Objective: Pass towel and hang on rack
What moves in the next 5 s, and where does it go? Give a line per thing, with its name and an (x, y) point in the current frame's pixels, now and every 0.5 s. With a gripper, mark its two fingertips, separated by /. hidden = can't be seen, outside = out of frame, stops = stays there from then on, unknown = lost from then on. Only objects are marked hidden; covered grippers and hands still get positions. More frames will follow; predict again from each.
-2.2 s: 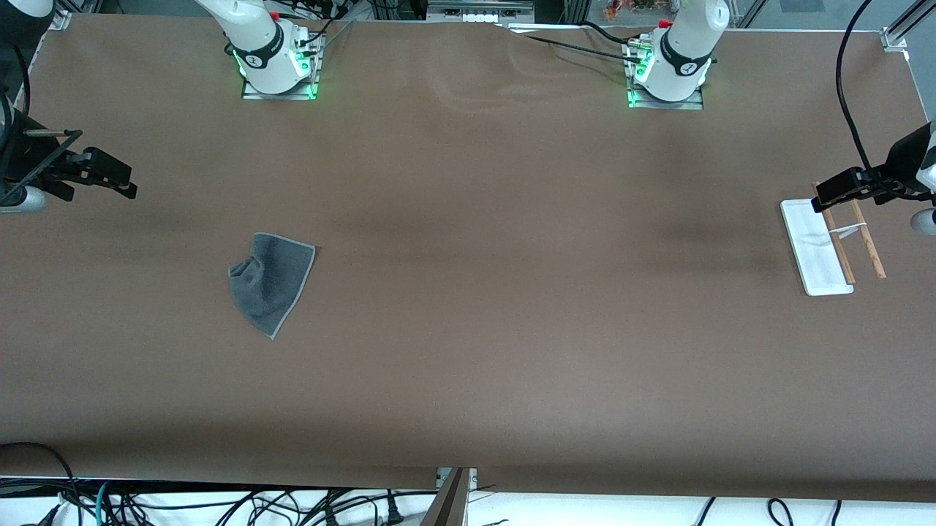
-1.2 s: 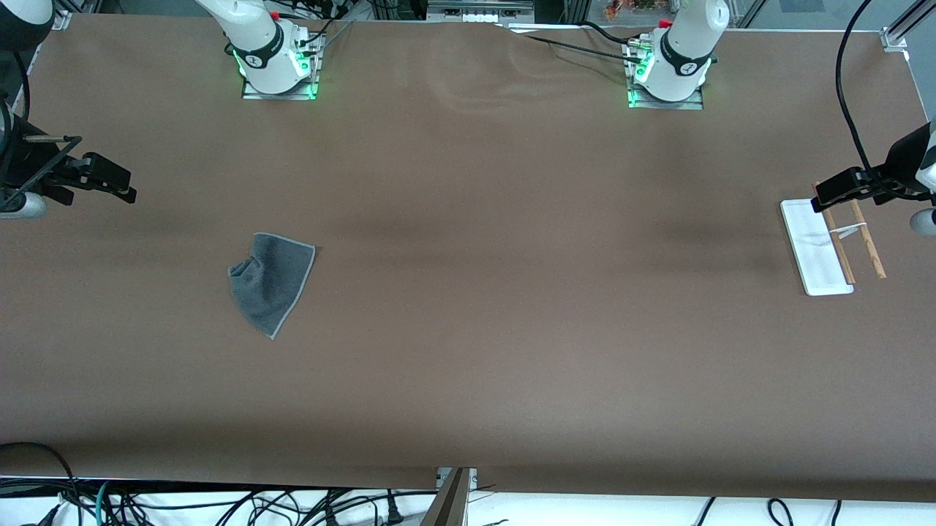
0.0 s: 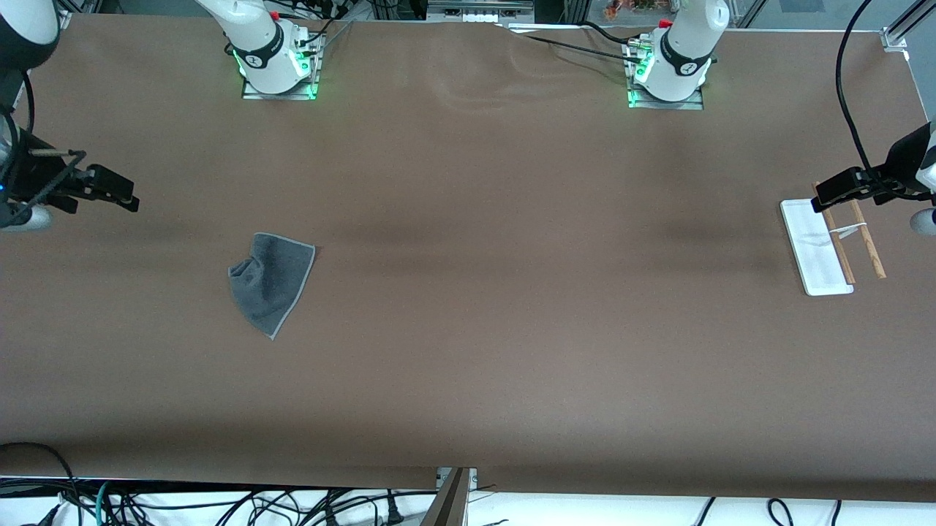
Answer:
gray and pink towel: (272, 281) (272, 281) (272, 281) (272, 281) (272, 280) (272, 280) (272, 279) (284, 286) (297, 294) (337, 291) (408, 275)
robot's left gripper: (815, 206)/(871, 199) (815, 206)/(871, 199) (815, 206)/(871, 199) (815, 206)/(871, 199) (815, 206)/(871, 199) (815, 206)/(871, 199) (815, 206)/(871, 199) (815, 206)/(871, 199) (812, 203)/(868, 196) (789, 206)/(842, 202) (731, 222)/(776, 220)
robot's right gripper: (78, 208)/(134, 207) (128, 271)/(178, 269) (198, 314)/(242, 310) (236, 326)/(276, 322) (244, 333)/(282, 328) (249, 330)/(282, 326) (264, 322)/(267, 322) (234, 328)/(235, 327) (229, 307)/(230, 307) (362, 266)/(364, 266) (438, 247)/(439, 247)

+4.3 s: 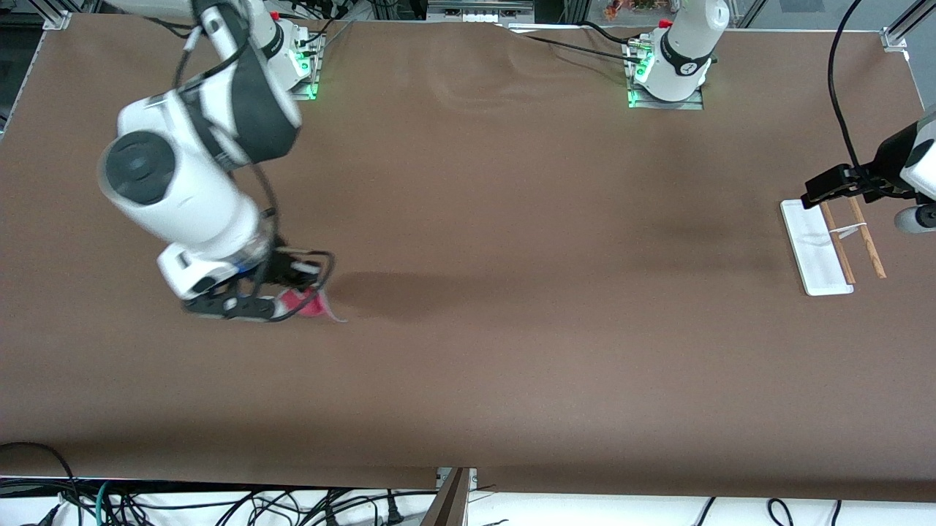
gray and pink towel: (304, 298) (376, 283) (447, 267) (463, 263) stops
robot's left gripper: (805, 202)/(861, 196) (761, 217)/(809, 214) (702, 229)/(742, 234) (611, 250)/(645, 267) (552, 259)/(583, 286) (513, 258)/(541, 290) (497, 258)/(524, 293) (492, 262)/(519, 298) (510, 280)/(540, 314) (511, 282)/(542, 315) (513, 273)/(538, 310)
robot's right gripper: (297, 289)/(298, 289) (420, 251)/(421, 251) (460, 243)/(461, 243) (470, 238)/(471, 238) stops

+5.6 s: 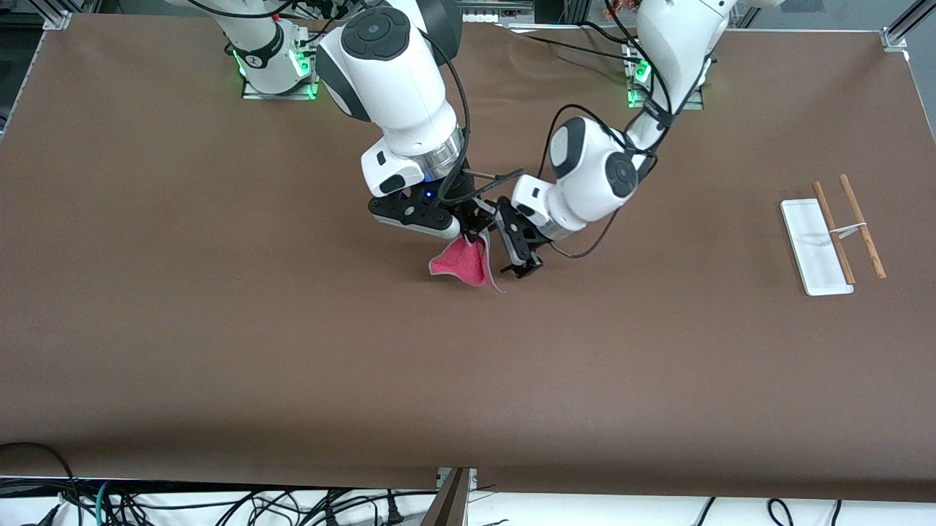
gray and pink towel: (464, 262) (463, 262) (462, 262) (464, 263) (473, 266) (492, 268) (521, 276) (578, 285) (663, 270) (759, 254) (794, 243)
robot's left gripper: (489, 233)/(504, 270) (473, 224)/(485, 262) (470, 234)/(479, 261) (475, 252)/(475, 253) (488, 266)/(488, 267) (511, 273)/(511, 275) (537, 272)/(537, 273) (597, 274)/(597, 275) (688, 249)/(688, 250) (795, 232)/(796, 233) (860, 214)/(860, 215)
robot's right gripper: (471, 239)/(472, 239) (470, 239)/(472, 240) (470, 239)/(472, 240) (470, 239)/(472, 240) (470, 239)/(472, 240) (470, 240)/(472, 240) (456, 239)/(480, 244) (379, 270)/(432, 272) (223, 298)/(279, 289) (79, 266)/(140, 262) (34, 233)/(94, 234)

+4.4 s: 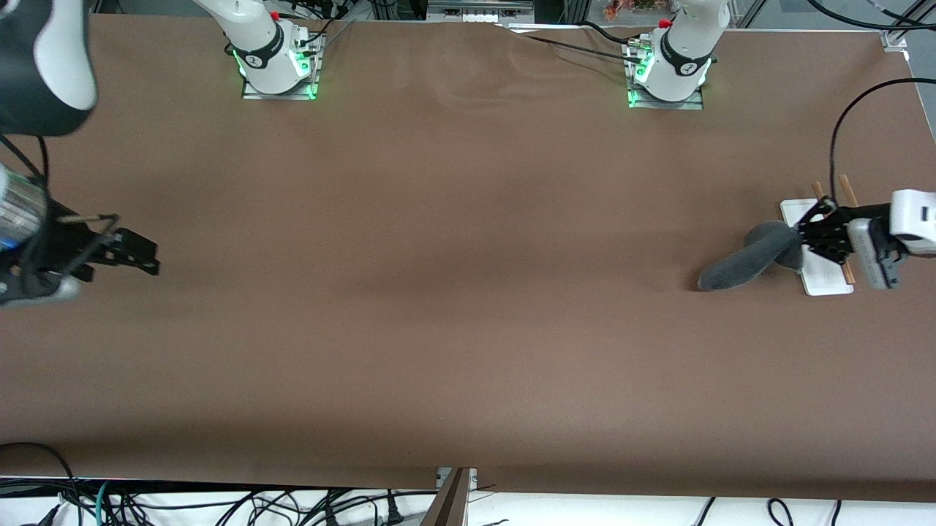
gray and pink towel: (753, 256) (788, 245) (822, 234) (848, 227) (847, 228) (846, 228) stops
robot's left gripper: (779, 235)/(780, 236) (854, 215)/(854, 216) (884, 212)/(884, 213) (892, 214)/(893, 215) (895, 216)/(896, 217) (899, 217)/(902, 223) (913, 214)/(929, 248) outside (919, 243)/outside (873, 247)/(914, 283) (809, 213)/(861, 234)
robot's right gripper: (94, 275)/(155, 270) (32, 242)/(93, 243) (60, 206)/(119, 205) (69, 213)/(129, 212) stops

